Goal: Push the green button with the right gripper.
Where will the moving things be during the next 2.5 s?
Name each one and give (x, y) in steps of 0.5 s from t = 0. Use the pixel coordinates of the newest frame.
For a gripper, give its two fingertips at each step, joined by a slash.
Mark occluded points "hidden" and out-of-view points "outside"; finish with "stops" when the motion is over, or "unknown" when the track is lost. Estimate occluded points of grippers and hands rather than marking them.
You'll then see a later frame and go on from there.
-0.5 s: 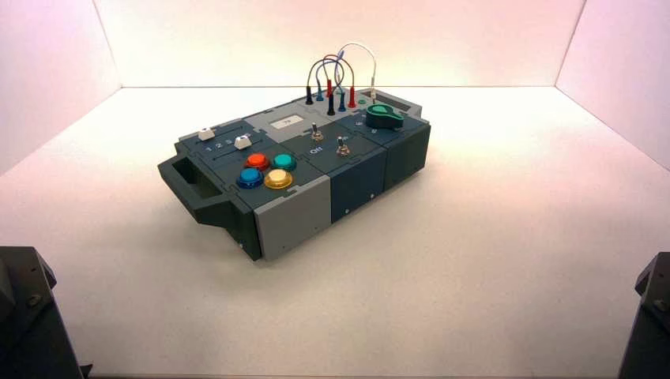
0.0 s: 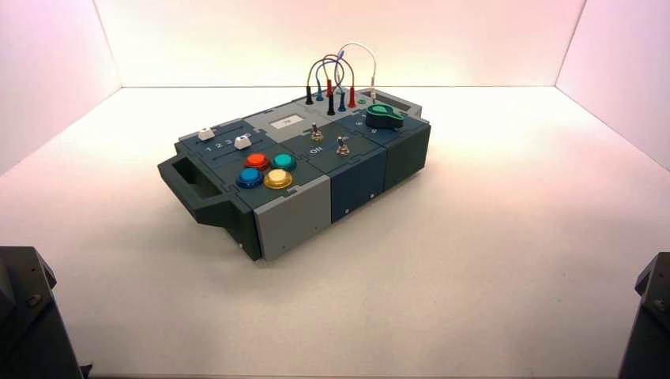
robot's right gripper: outside (471, 15)/(471, 15) (349, 78)/(349, 78) (299, 129)/(299, 129) (286, 141)/(286, 141) (285, 152)/(286, 152)

